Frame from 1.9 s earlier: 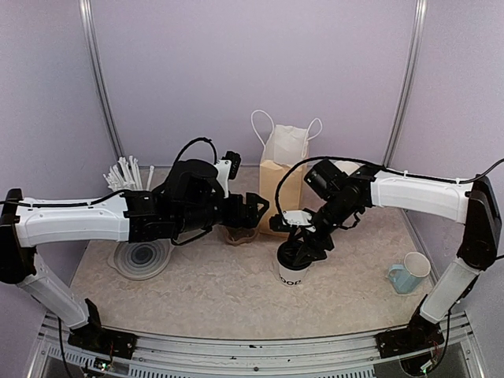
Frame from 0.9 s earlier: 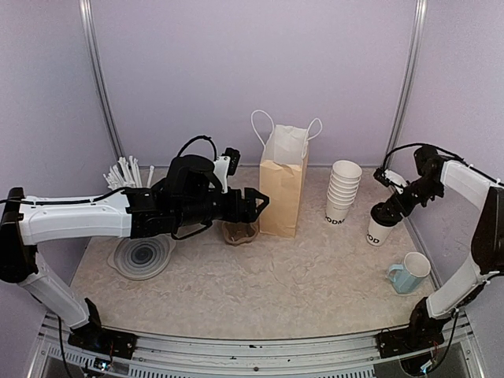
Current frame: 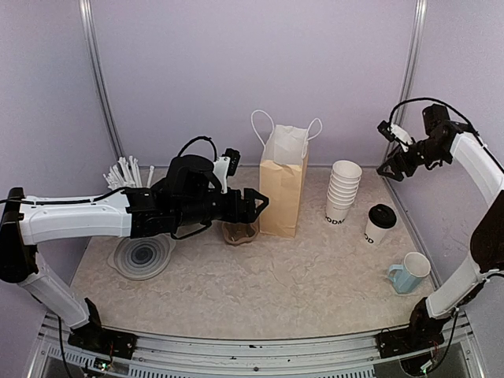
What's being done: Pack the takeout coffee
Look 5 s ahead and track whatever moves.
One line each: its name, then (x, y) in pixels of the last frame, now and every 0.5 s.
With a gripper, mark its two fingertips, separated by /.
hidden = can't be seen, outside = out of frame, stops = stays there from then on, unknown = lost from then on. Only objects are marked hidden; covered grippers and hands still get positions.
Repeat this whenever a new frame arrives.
white paper cup: (344, 179) (344, 179) (345, 178) (346, 177) (346, 158) (350, 146) (335, 202) (290, 244) (265, 270) (262, 275) (263, 274)
robot's left gripper: (240, 198)/(267, 201) (239, 200)/(265, 202) (237, 201)/(263, 203) (237, 203)/(263, 205) (236, 205)/(262, 207) (233, 204)/(259, 206) (198, 187)/(222, 188) (182, 189)/(199, 192) (183, 191)/(199, 195) (181, 196)/(196, 201) (181, 200)/(194, 204)
robot's right gripper: (378, 172)/(388, 159) (338, 176)/(342, 167) (341, 175)/(342, 173) (342, 174)/(342, 174) (345, 155)/(345, 155) (354, 132)/(354, 131) (342, 204)/(342, 203) (287, 255)/(287, 255) (269, 274)/(269, 274) (269, 284)/(266, 276) (290, 263)/(285, 244)

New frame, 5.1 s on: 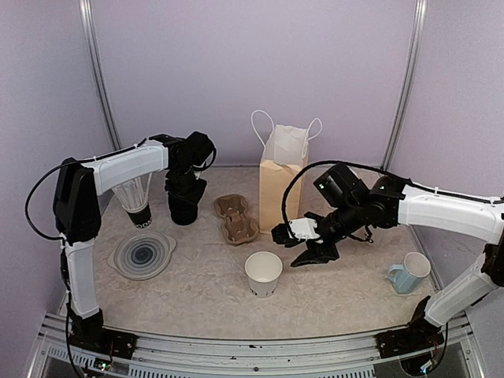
black cup lid: (182, 198) (182, 198) (180, 195) (180, 189) (212, 168) (236, 151) (244, 143) (247, 141) (247, 141) (266, 183) (282, 235)
robot's left gripper: (182, 198)/(195, 202) (185, 200)/(194, 204) (187, 201)/(192, 203) (190, 193)/(193, 195) (222, 159)/(226, 159) (235, 159)/(235, 158) (241, 138)/(240, 137) (242, 137)/(241, 136) (243, 137)/(242, 136) (235, 158)/(238, 153) (209, 172)/(220, 169)
robot's right gripper: (292, 265)/(288, 246) (292, 268)/(287, 250) (291, 269)/(287, 251) (292, 270)/(287, 252) (294, 212)/(294, 190) (279, 163)/(281, 135) (255, 162)/(257, 138) (252, 158)/(255, 136) (247, 154)/(251, 139) (267, 192)/(268, 172) (294, 249)/(285, 227)

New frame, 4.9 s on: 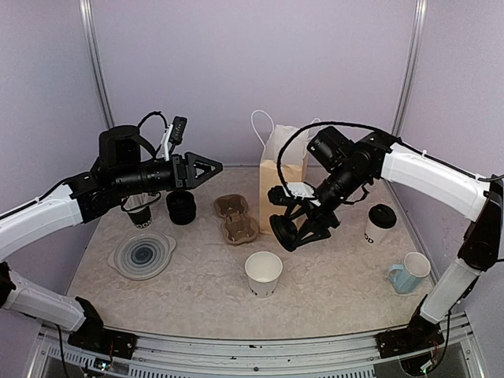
black cup lid: (283, 232) (273, 253) (270, 257) (267, 261) (263, 266) stops
robot's left gripper: (210, 169)/(221, 166) (207, 174)/(219, 171) (205, 174)/(216, 171) (203, 177)/(215, 174) (200, 186)/(212, 182) (196, 194)/(209, 189) (229, 245)/(240, 243) (238, 261)/(247, 260) (241, 265)/(247, 264) (243, 261)/(250, 260) (242, 249)/(253, 249)
robot's right gripper: (294, 244)/(286, 221) (285, 264)/(275, 242) (282, 266)/(273, 245) (278, 270)/(269, 249) (275, 276)/(265, 251) (275, 271)/(265, 243) (293, 255)/(294, 239) (286, 262)/(286, 253) (280, 271)/(282, 264) (279, 274)/(281, 269) (278, 285)/(278, 276)

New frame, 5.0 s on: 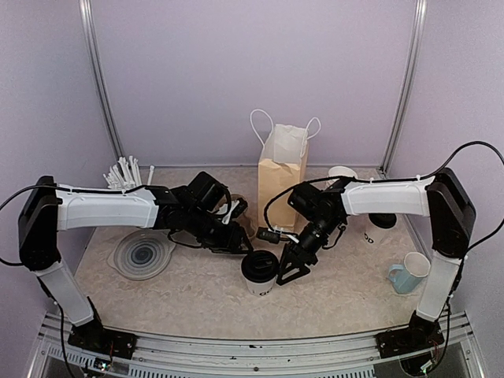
robot's left gripper: (241, 251)/(252, 251) (240, 236)/(253, 236) (225, 262)/(235, 260) (233, 275)/(243, 273) (235, 275)/(244, 273) (235, 264)/(246, 264) (231, 246)/(246, 246) (226, 262)/(242, 261) (241, 252)/(255, 250) (244, 258)/(253, 257) (244, 258)/(253, 256)
robot's right gripper: (278, 283)/(279, 275) (283, 292)/(281, 280) (284, 261)/(286, 255) (276, 263)/(278, 257) (277, 266)/(279, 262) (279, 278)/(280, 274) (283, 290)/(282, 282) (280, 265)/(282, 258) (275, 271)/(278, 258) stops

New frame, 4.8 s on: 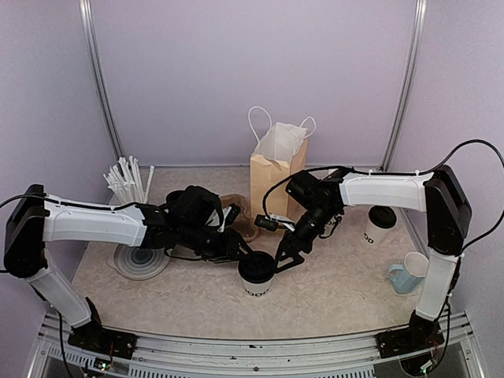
white paper cup: (257, 275) (257, 276) (257, 276) (257, 276) (257, 276) (257, 276) (257, 276) (258, 275) (286, 260) (342, 231) (360, 230)
black cup lid: (257, 266) (257, 268) (257, 268) (257, 268) (257, 268) (257, 268) (257, 268) (258, 267) (287, 250) (345, 220) (363, 219)
robot's left gripper: (244, 258)/(253, 257) (244, 255)/(255, 253) (240, 219)/(255, 219) (171, 142)/(202, 137) (156, 145)/(189, 139) (149, 156)/(182, 149) (156, 161)/(189, 156) (160, 162)/(191, 158) (166, 163)/(197, 159) (179, 157)/(208, 153) (191, 159)/(218, 156)
robot's right gripper: (274, 272)/(279, 260) (274, 266)/(276, 252) (278, 244)/(278, 223) (290, 199)/(293, 169) (276, 252)/(267, 221) (266, 279)/(254, 249) (263, 280)/(252, 251) (261, 280)/(253, 256) (286, 253)/(283, 230) (347, 226)/(354, 209) (362, 224)/(372, 210)

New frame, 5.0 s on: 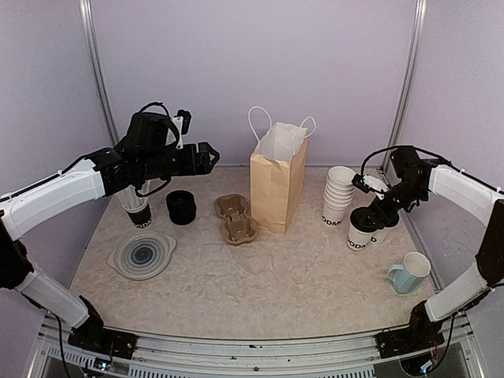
brown paper bag: (278, 178) (278, 178) (278, 178) (278, 178) (279, 181) (279, 188) (280, 195) (279, 197) stops
cardboard cup carrier: (236, 220) (236, 220) (236, 220) (236, 220) (236, 220) (234, 220) (232, 221) (232, 221) (232, 221) (232, 221) (225, 223)
robot's left gripper: (191, 159)/(218, 156) (196, 162)/(223, 160) (219, 139)/(244, 135) (252, 134)/(266, 130) (263, 142)/(263, 142) (270, 143)/(271, 142) (268, 155)/(270, 154) (264, 153)/(275, 144) (266, 159)/(277, 151) stops
robot's right gripper: (361, 224)/(372, 210) (356, 225)/(369, 210) (343, 174)/(355, 161) (312, 176)/(323, 164) (312, 171)/(324, 159) (305, 152)/(320, 143) (306, 160)/(321, 152) (305, 165)/(319, 156) (296, 170)/(309, 160) (299, 171)/(308, 166) (302, 169)/(304, 168)

